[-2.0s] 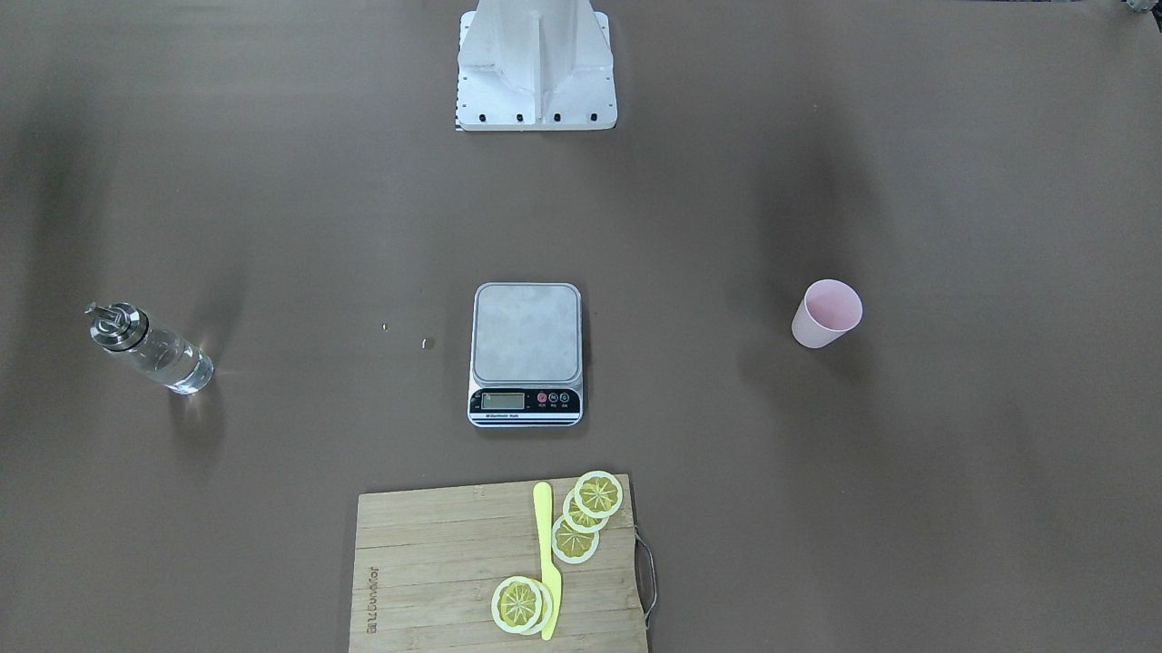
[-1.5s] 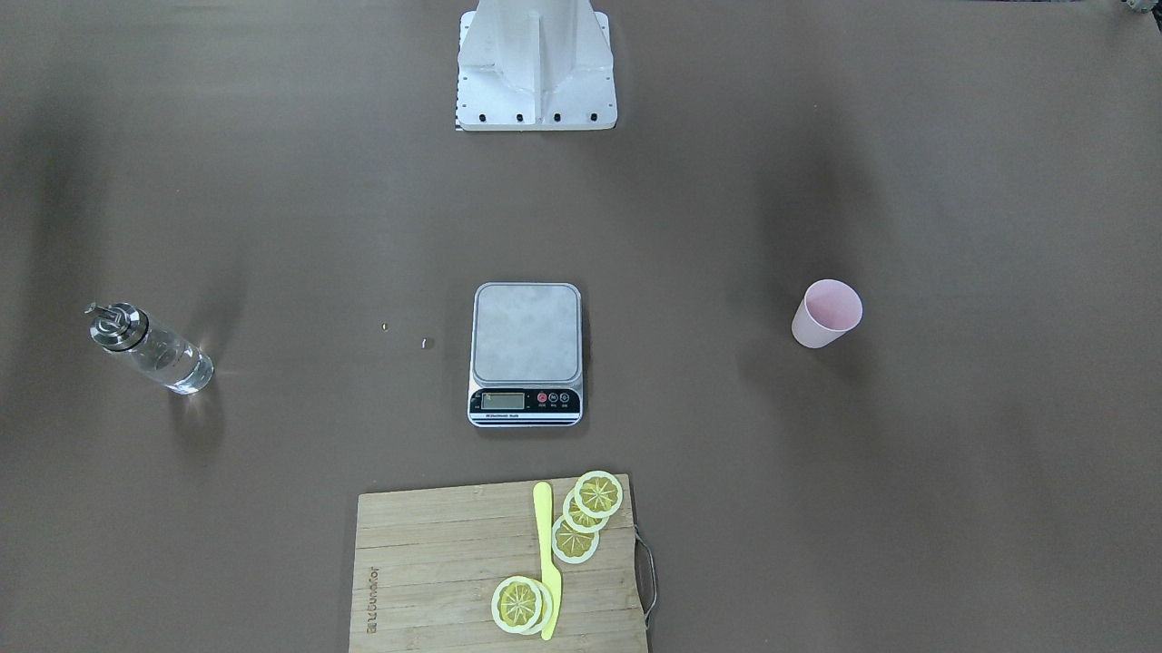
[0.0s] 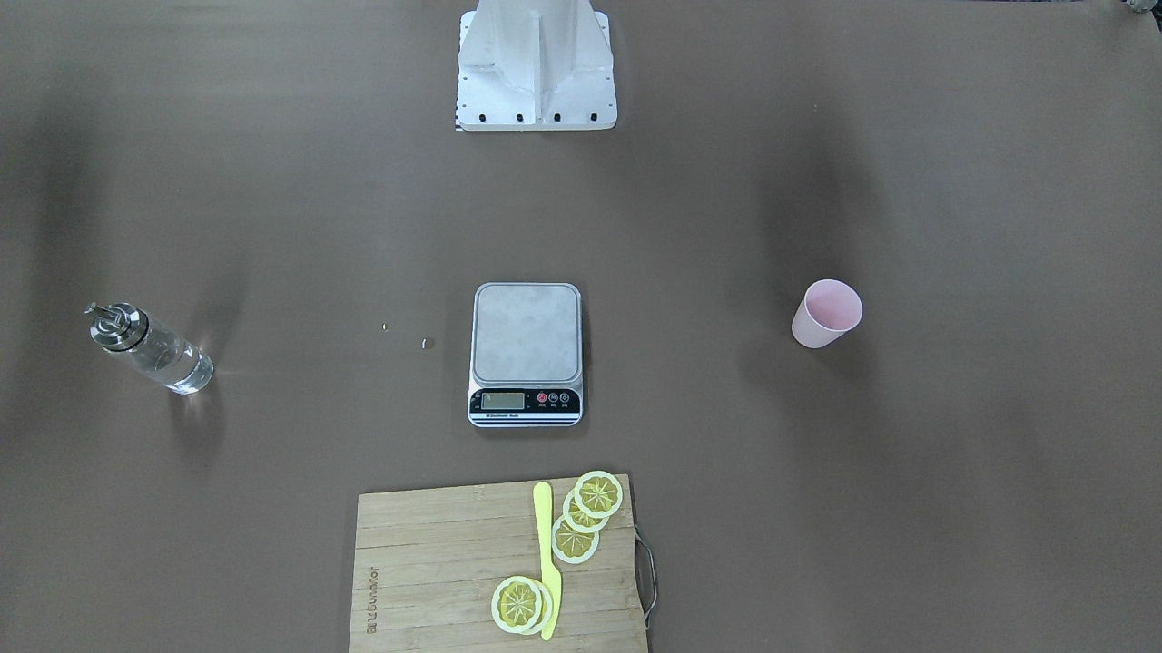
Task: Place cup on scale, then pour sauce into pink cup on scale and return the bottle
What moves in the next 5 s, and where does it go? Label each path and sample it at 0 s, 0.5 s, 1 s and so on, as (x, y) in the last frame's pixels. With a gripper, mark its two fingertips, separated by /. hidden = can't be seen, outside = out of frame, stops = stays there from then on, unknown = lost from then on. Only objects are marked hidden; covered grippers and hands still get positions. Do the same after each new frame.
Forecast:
pink cup: (826, 314) (826, 314) (826, 314) (826, 314) (826, 314) (826, 314) (826, 314) (828, 313) (830, 311) (779, 315) (681, 325)
robot's left gripper: outside outside (1109, 235)/(1044, 235) (949, 252)/(887, 258) (911, 286)/(852, 296) (891, 292)/(834, 300) (880, 296)/(835, 303) (867, 306)/(840, 311) (852, 309)/(850, 309) (858, 297)/(856, 297) (771, 294)/(769, 294)

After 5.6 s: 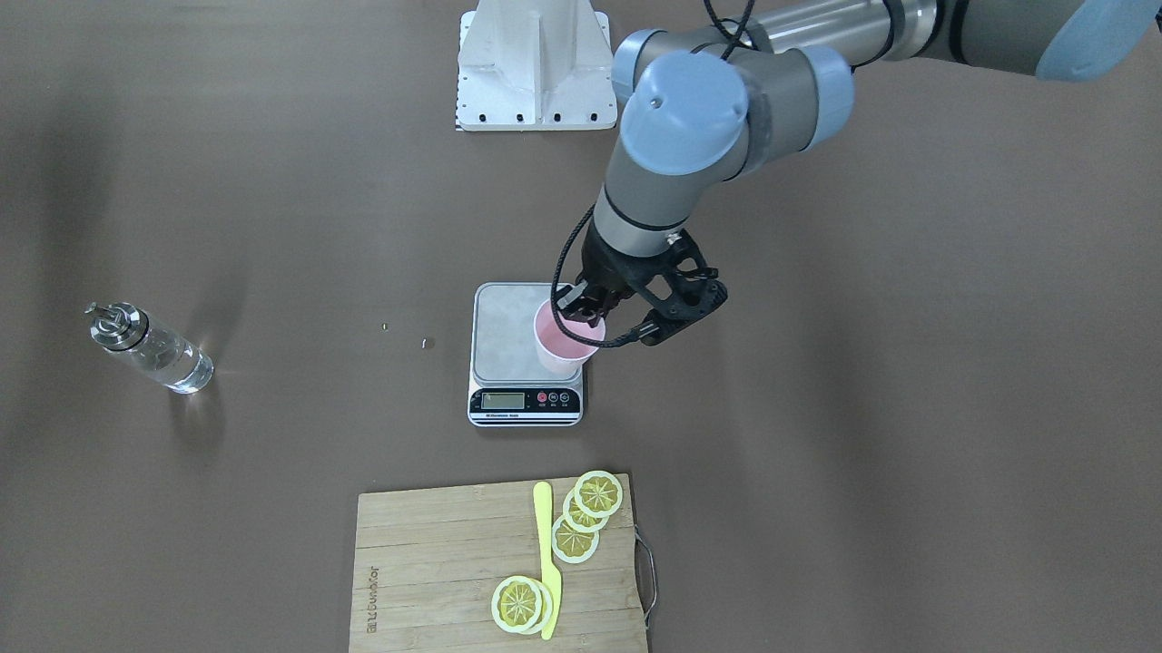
pink cup: (566, 336) (530, 332) (529, 324) (531, 316) stops
robot's left gripper: (601, 316)/(599, 318) (553, 317)/(551, 318) (562, 310)/(560, 311) (557, 301)/(554, 302) (579, 275)/(533, 296) (635, 238)/(573, 265) (690, 238)/(628, 266) (712, 246)/(652, 275) (728, 257)/(671, 285) stops
robot's right gripper: outside outside outside outside outside outside outside (85, 193)/(16, 197) (91, 192)/(21, 199) (117, 217)/(40, 220) (142, 237)/(67, 240)

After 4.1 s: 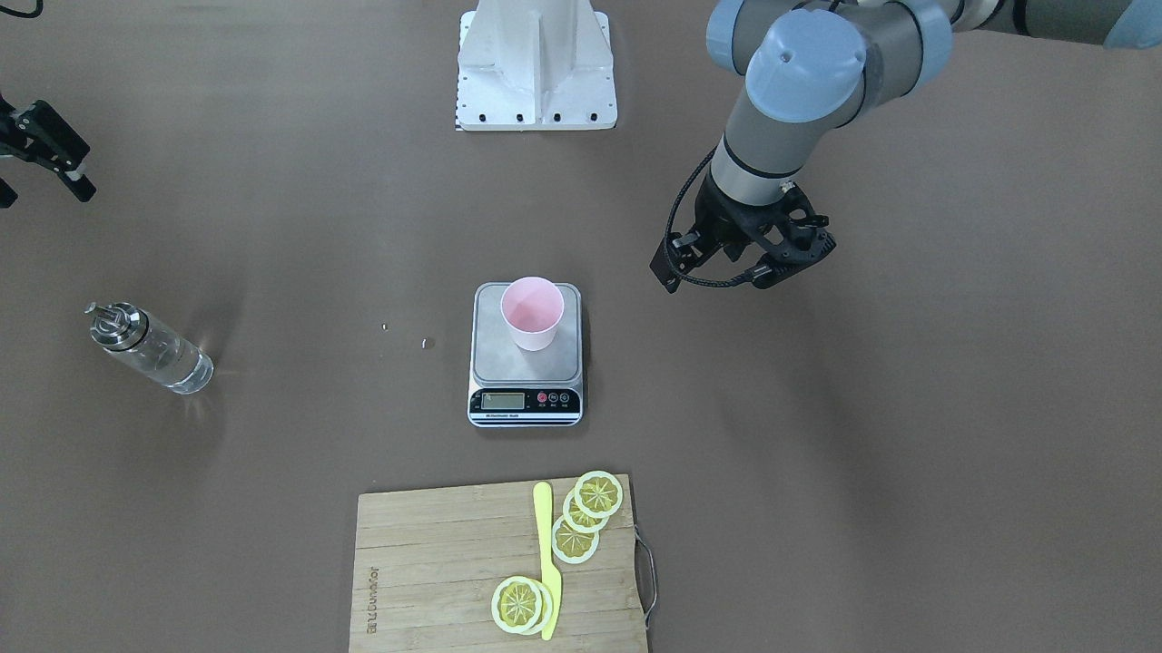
robot's right gripper: (89, 197)/(17, 203) (124, 220)/(47, 222) (145, 241)/(71, 246) (158, 256)/(90, 270) (172, 279)/(101, 289) (181, 289)/(106, 299) (196, 304)/(120, 314) (201, 316)/(126, 327) (193, 325)/(117, 336) (195, 340)/(119, 351) (197, 353)/(121, 363)

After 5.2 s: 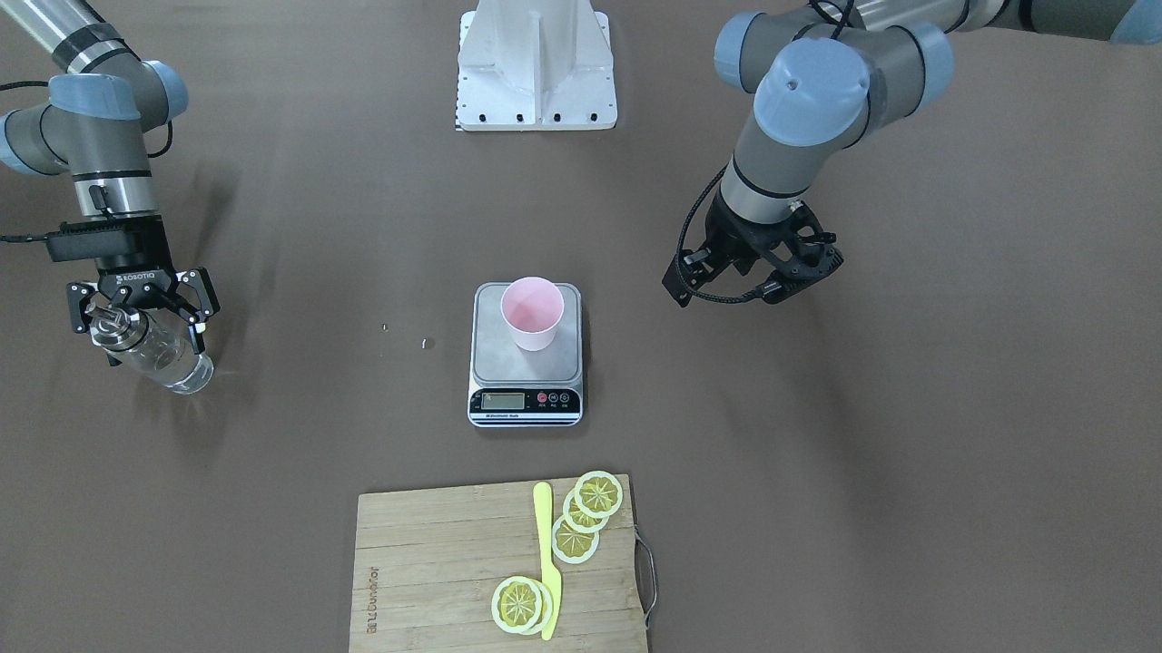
clear glass bottle with metal spout: (156, 352) (156, 352) (156, 352) (156, 352) (148, 344) (140, 336) (133, 328) (210, 287) (285, 256) (333, 233) (333, 241)
robot's right gripper: (197, 354)/(121, 365) (201, 358)/(128, 369) (198, 361)/(124, 371) (194, 365)/(128, 374) (192, 367)/(139, 375) (175, 362)/(119, 374) (184, 335)/(122, 345) (245, 321)/(179, 324) (319, 287)/(255, 284) (367, 264)/(305, 263) (365, 270)/(304, 268)

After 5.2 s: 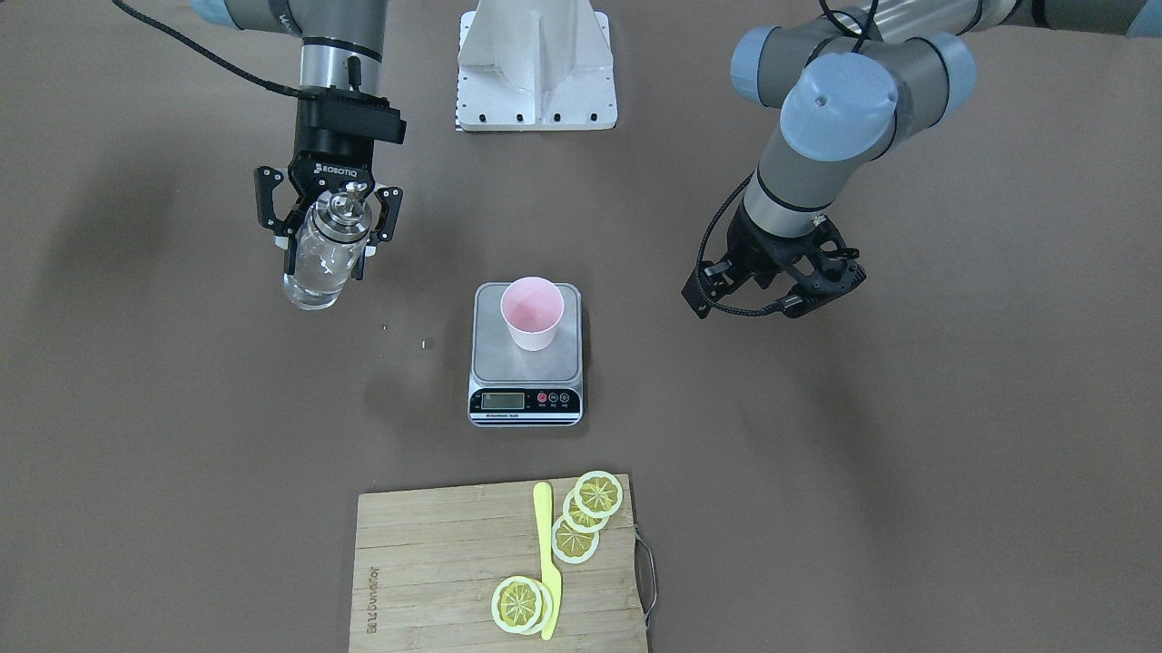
clear glass bottle with metal spout: (327, 249) (322, 250) (340, 257) (360, 265) (379, 273) (393, 287) (405, 301) (415, 312) (410, 310) (402, 310) (394, 310)
robot's left gripper: (758, 285)/(701, 311) (775, 290)/(718, 316) (782, 293)/(725, 320) (789, 296)/(733, 322) (800, 303)/(745, 328) (805, 305)/(749, 330) (806, 306)/(751, 332) (809, 309)/(753, 334) (810, 311)/(755, 336) (820, 319)/(766, 343) (828, 323)/(774, 348)
robot's right gripper: (353, 280)/(293, 276) (335, 282)/(280, 273) (344, 271)/(295, 257) (342, 276)/(301, 263) (377, 298)/(343, 287) (399, 314)/(368, 306) (413, 331)/(384, 326) (413, 333)/(386, 327) (405, 335)/(381, 325) (389, 338)/(368, 325) (382, 339)/(363, 324)

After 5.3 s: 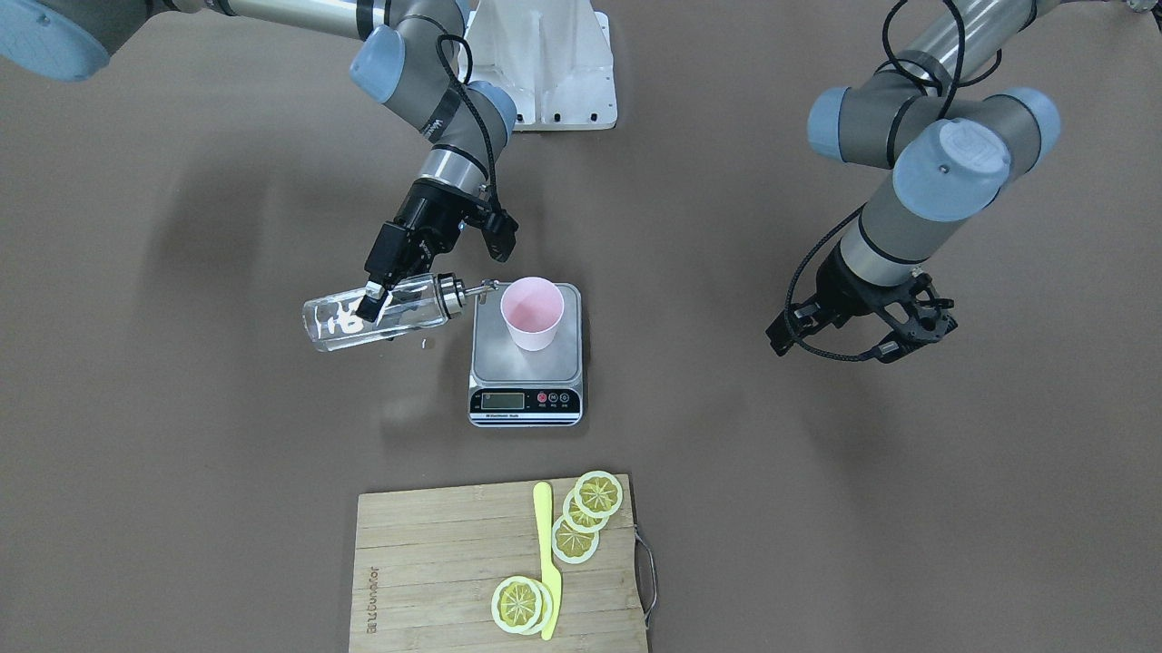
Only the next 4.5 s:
clear glass bottle with metal spout: (389, 310) (386, 312) (383, 314) (381, 316) (386, 314) (401, 308) (415, 301) (396, 291) (341, 290) (286, 289)
robot's right gripper: (380, 339)/(363, 323) (379, 340)/(362, 322) (374, 345)/(359, 324) (367, 350)/(354, 326) (372, 349)/(359, 323) (391, 344)/(370, 321) (417, 337)/(384, 319) (424, 315)/(378, 303) (382, 305)/(324, 297) (328, 316)/(262, 314)

